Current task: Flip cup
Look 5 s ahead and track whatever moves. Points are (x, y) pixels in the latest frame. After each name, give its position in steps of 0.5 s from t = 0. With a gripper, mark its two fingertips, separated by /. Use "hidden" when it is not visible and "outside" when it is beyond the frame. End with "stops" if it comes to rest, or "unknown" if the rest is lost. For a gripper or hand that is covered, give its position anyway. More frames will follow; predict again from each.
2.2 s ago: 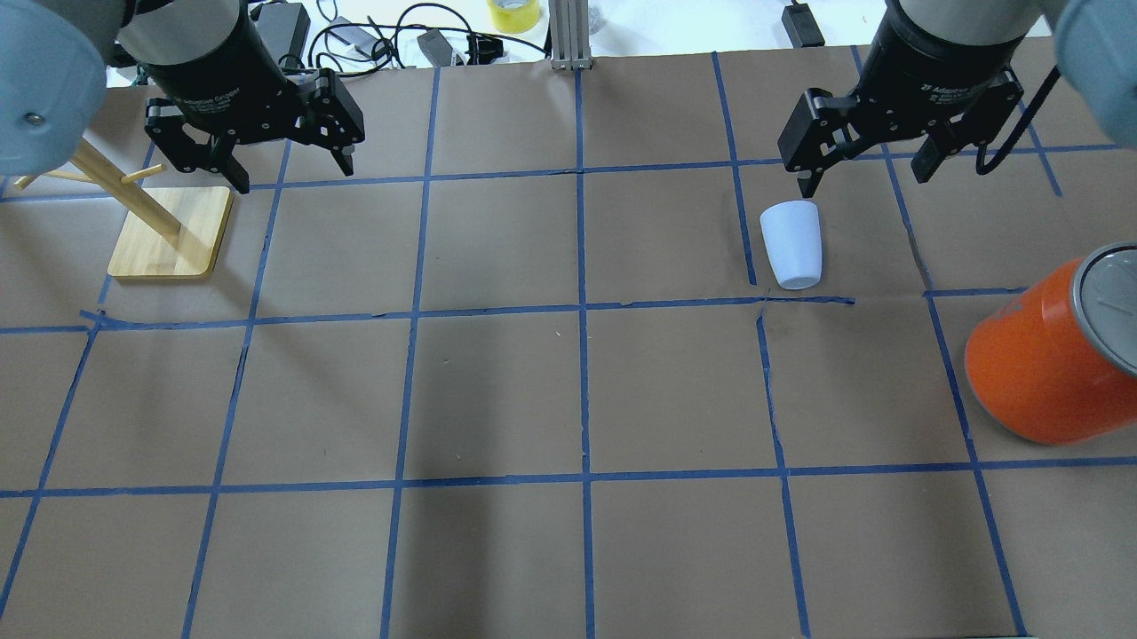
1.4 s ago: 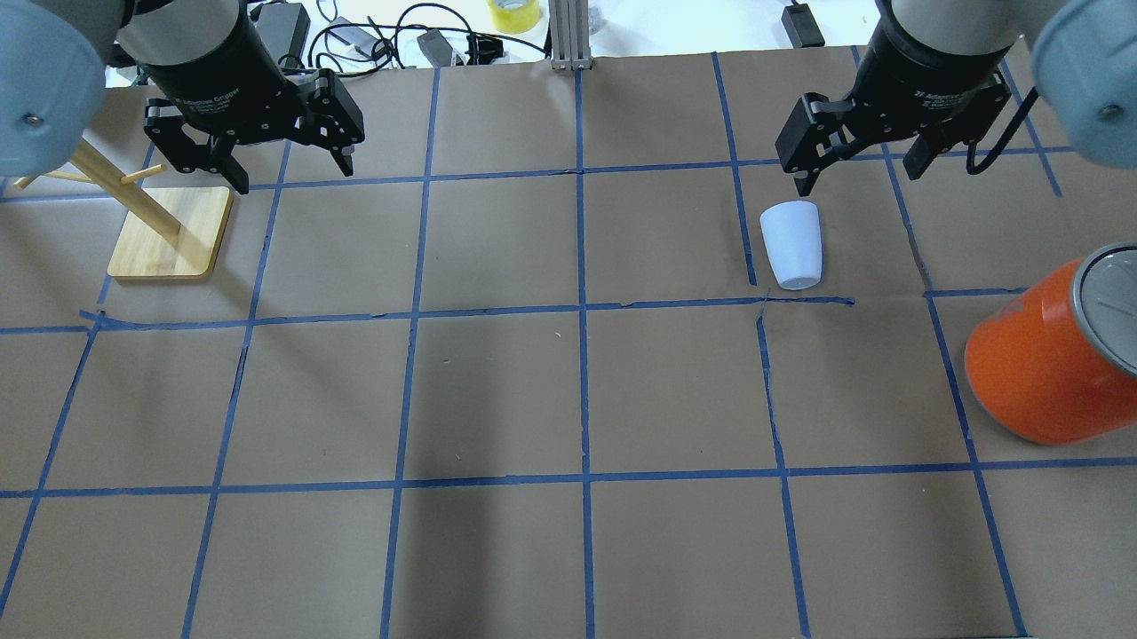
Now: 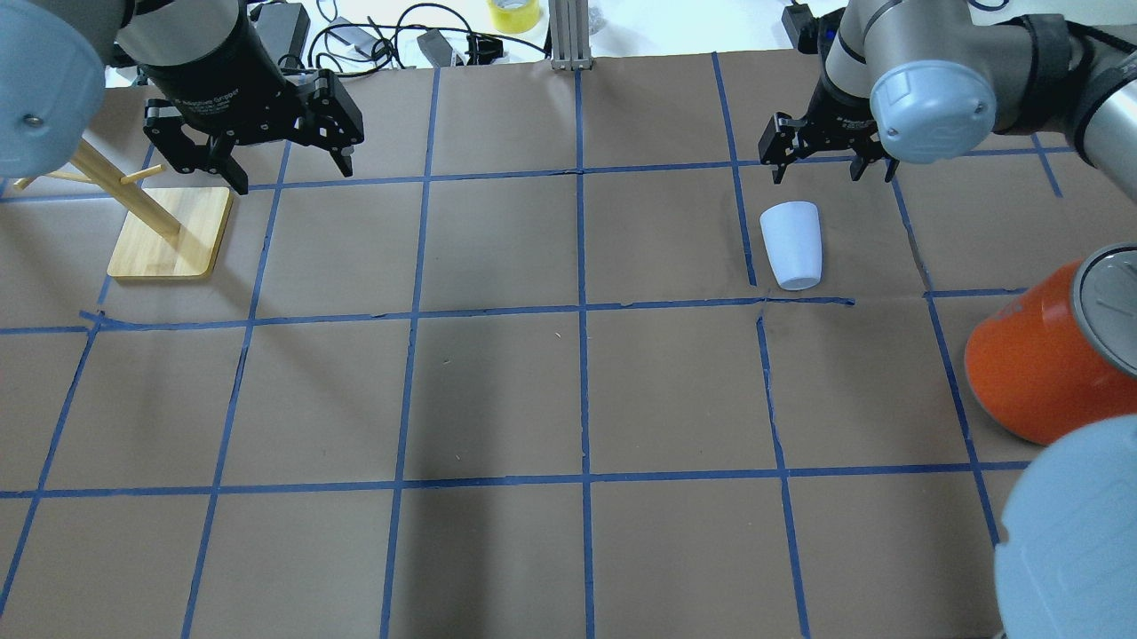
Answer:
pale blue cup: (792, 243) (792, 243) (792, 243) (792, 247) (796, 248) (800, 249) (800, 249) (796, 246) (789, 242) (783, 239) (727, 245)
robot's right gripper: (780, 176)/(851, 174) (770, 202)/(835, 206) (757, 223)/(818, 225) (756, 233)/(816, 230) (759, 234)/(817, 227) (771, 235)/(829, 231) (771, 234)/(827, 235) (770, 234)/(823, 240) (774, 238)/(812, 242) (772, 231)/(793, 233) (707, 233)/(726, 230)

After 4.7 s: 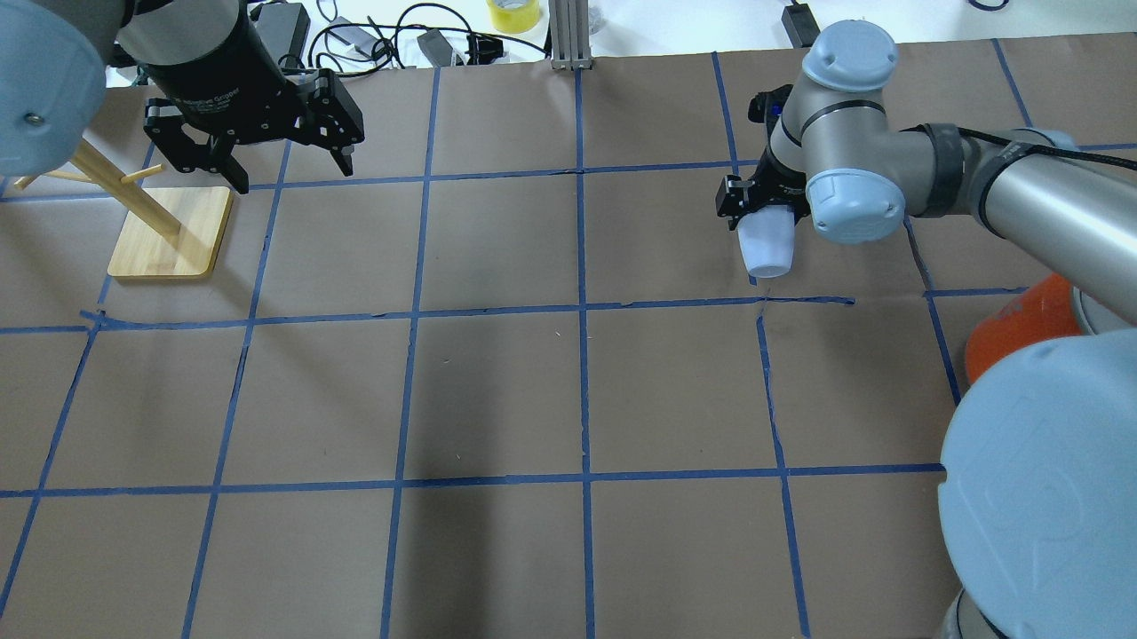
pale blue cup: (766, 238) (692, 252) (652, 264) hidden (572, 300) (562, 296) (549, 291) (547, 292) (546, 294) stops
robot's right gripper: (748, 228)/(768, 228) (669, 243)/(687, 237) (603, 267)/(617, 254) (580, 289)/(589, 273) (556, 310)/(559, 292) (544, 315)/(543, 297) (528, 306)/(528, 288) (527, 307)/(527, 289) (526, 310)/(526, 293) (526, 316)/(526, 291) (521, 330)/(522, 282)

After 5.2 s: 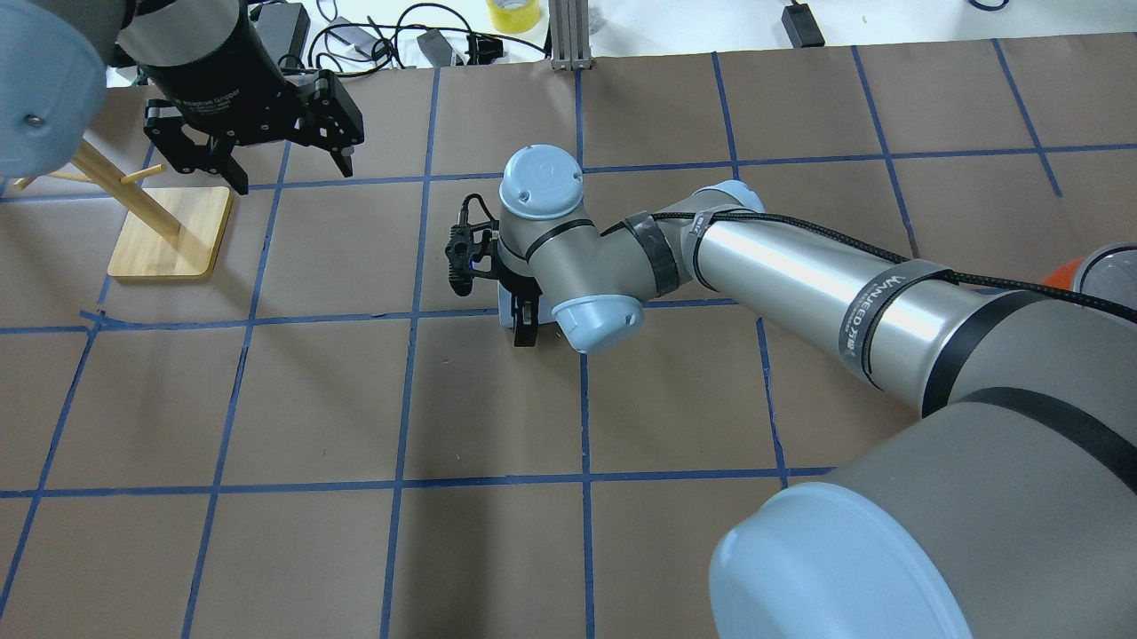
pale blue cup: (538, 298) (538, 298) (538, 298) (538, 298) (538, 298) (538, 298) (538, 298) (538, 298) (534, 294) (515, 273) (427, 173)
robot's left gripper: (250, 187)/(344, 169) (250, 188)/(344, 170) (250, 187)/(344, 170) (250, 188)/(343, 170) (303, 209)/(383, 193) (371, 266)/(432, 246) (444, 289)/(489, 265) (490, 280)/(526, 250) (519, 282)/(534, 269) (520, 249)/(524, 245) (439, 146)/(443, 144)
robot's right gripper: (520, 334)/(520, 278) (518, 333)/(519, 277) (527, 317)/(528, 259) (581, 285)/(588, 226) (669, 240)/(690, 182) (718, 214)/(767, 160) (767, 181)/(849, 149) (810, 153)/(908, 144) (824, 155)/(926, 147) stops

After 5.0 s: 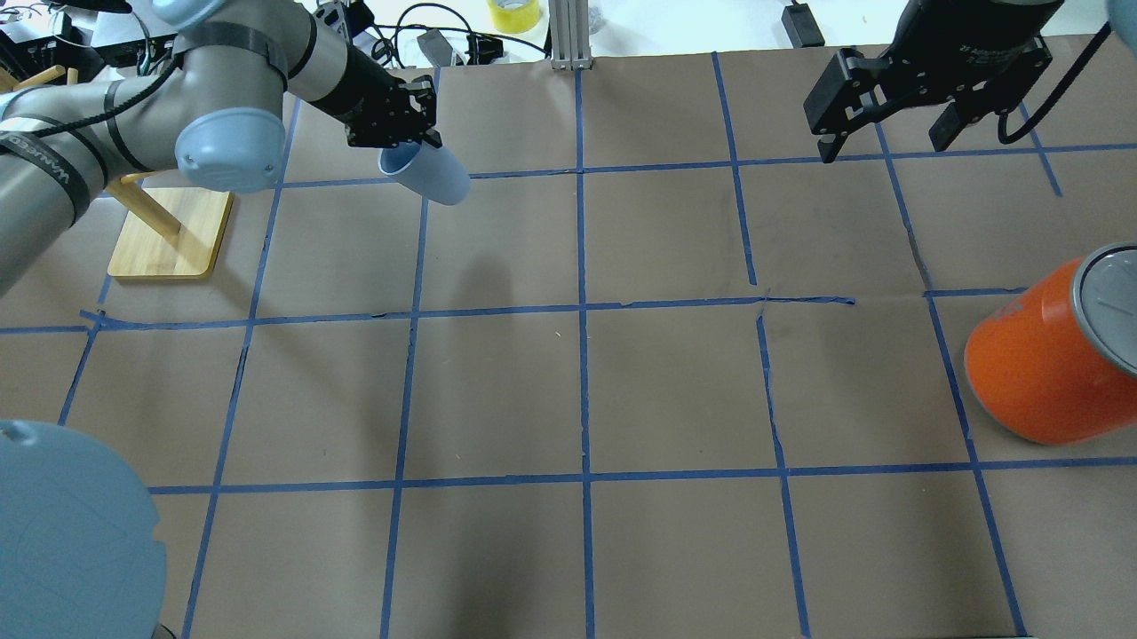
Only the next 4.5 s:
pale blue cup: (425, 170) (337, 177) (324, 187) (322, 196) (322, 202) stops
robot's left gripper: (437, 145)/(440, 143) (355, 156)/(358, 156) (344, 169)/(347, 170) (339, 184)/(342, 185) (338, 190)/(341, 190) (343, 191)/(346, 192) (324, 182)/(356, 187) (287, 152)/(355, 162) (240, 155)/(324, 167) (263, 162)/(356, 165)

